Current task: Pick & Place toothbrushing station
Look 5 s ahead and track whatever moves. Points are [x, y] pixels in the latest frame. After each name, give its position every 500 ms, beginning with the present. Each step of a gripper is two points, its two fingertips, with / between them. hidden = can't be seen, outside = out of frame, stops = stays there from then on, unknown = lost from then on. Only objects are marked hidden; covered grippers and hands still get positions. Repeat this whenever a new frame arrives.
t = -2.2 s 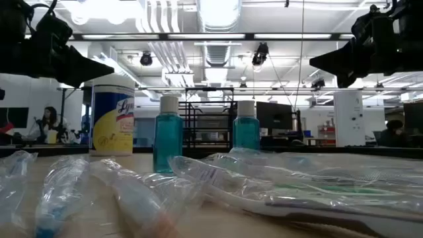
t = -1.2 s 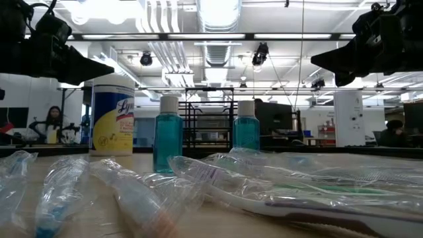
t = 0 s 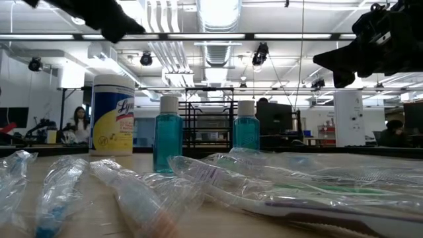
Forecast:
small blue mouthwash bottle: [169, 135] [169, 135] [169, 135] [169, 135] [169, 135] [169, 135] [168, 134] [169, 114] [164, 29] [128, 18] [113, 29]
robot's left gripper: [143, 32]/[143, 32] [166, 39]/[164, 37] [184, 57]/[175, 48] [182, 88]/[171, 80] [179, 104]/[164, 97] [182, 107]/[168, 100] [180, 108]/[173, 104] [183, 84]/[176, 80] [161, 3]/outside [114, 3]/outside [101, 18]/[93, 11]

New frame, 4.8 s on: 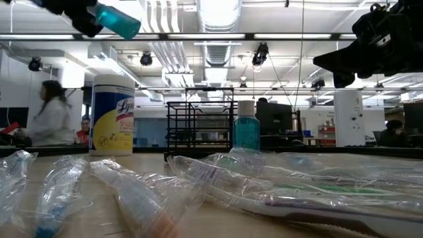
small blue mouthwash bottle: [113, 19] [112, 43] [120, 36] [155, 49] [191, 63] [199, 77] [200, 91] [202, 104] [203, 117] stops
robot's left gripper: [104, 10]/[96, 2] [99, 32]/[92, 26] [106, 21]/[100, 15] [146, 12]/[143, 6] [190, 40]/[188, 36] [197, 62]/[195, 60] [199, 71]/[197, 69] [202, 84]/[199, 83] [204, 99]/[201, 98] stops
robot's right gripper: [313, 60]/[313, 60] [313, 60]/[313, 60] [313, 60]/[313, 60] [313, 61]/[313, 61] [313, 68]/[313, 68] stops

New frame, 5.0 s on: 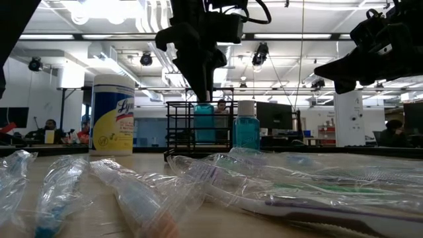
small blue mouthwash bottle: [204, 117] [206, 117] [205, 118] [205, 119] [205, 120] [205, 127] stops
robot's left gripper: [205, 98]/[202, 98] [206, 98]/[202, 98] [206, 99]/[202, 98] [207, 104]/[203, 102] [207, 105]/[202, 104] [207, 102]/[202, 100] [203, 57]/[198, 53] outside [115, 42]/[115, 42] [100, 55]/[100, 55] [101, 61]/[101, 61]
robot's right gripper: [314, 71]/[314, 71] [314, 71]/[314, 71] [314, 70]/[314, 70] [314, 71]/[314, 71] [314, 71]/[314, 71] [314, 71]/[314, 71] [314, 70]/[314, 70] [314, 70]/[314, 70] [313, 55]/[313, 55] [313, 50]/[313, 50] [307, 35]/[307, 36]

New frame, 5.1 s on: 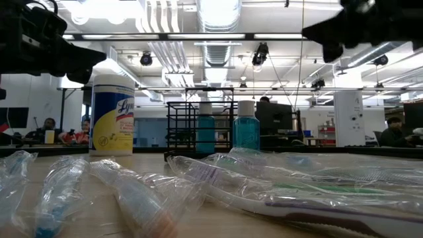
small blue mouthwash bottle: [247, 135] [247, 135] [247, 135] [247, 135] [247, 135] [247, 135] [248, 134] [236, 97] [236, 7] [278, 2] [304, 12]
robot's left gripper: [102, 62]/[101, 62] [102, 66]/[102, 66] [104, 78]/[103, 77] stops
robot's right gripper: [298, 33]/[298, 33] [262, 29]/[260, 32] [238, 54]/[227, 65] [243, 74]/[231, 84] [241, 97]/[229, 105] [244, 109]/[234, 114] [248, 112]/[242, 114] [241, 81]/[235, 85] outside outside [328, 2]/[322, 9]

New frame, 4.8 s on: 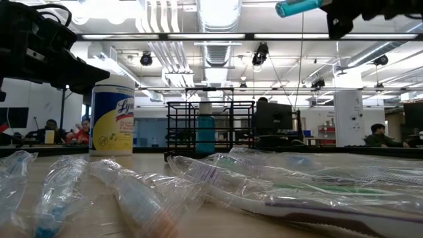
small blue mouthwash bottle: [303, 5] [306, 23] [306, 23] [301, 29] [278, 26] [245, 39] [227, 62] [222, 84] [221, 93] [220, 101] [219, 111]
robot's right gripper: outside/[318, 1] [326, 15]/[320, 22] [326, 15]/[320, 21] [326, 17]/[320, 23] outside/[287, 4] [249, 22]/[247, 25] [230, 45]/[226, 48] [224, 67]/[220, 70] [222, 70]/[219, 72] [221, 87]/[218, 89] [221, 96]/[217, 98]

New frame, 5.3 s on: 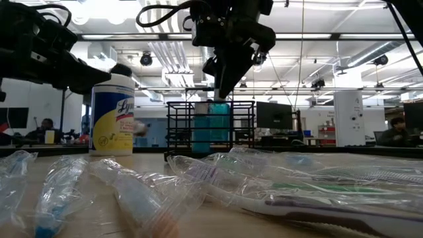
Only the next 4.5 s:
small blue mouthwash bottle: [219, 117] [218, 122] [217, 127] stops
robot's left gripper: [106, 82]/[106, 81] [106, 81]/[106, 81] [106, 81]/[106, 81] [106, 81]/[106, 81] [106, 81]/[106, 81] [106, 81]/[106, 81] [108, 74]/[107, 74] [109, 67]/[109, 67] [109, 65]/[109, 64] [111, 70]/[111, 69]
robot's right gripper: [220, 97]/[216, 99] [218, 100]/[215, 102] [220, 109]/[217, 110] [221, 105]/[215, 109] [243, 36]/[235, 43] outside outside [315, 21]/[315, 21] [317, 49]/[317, 49] [315, 80]/[315, 80]

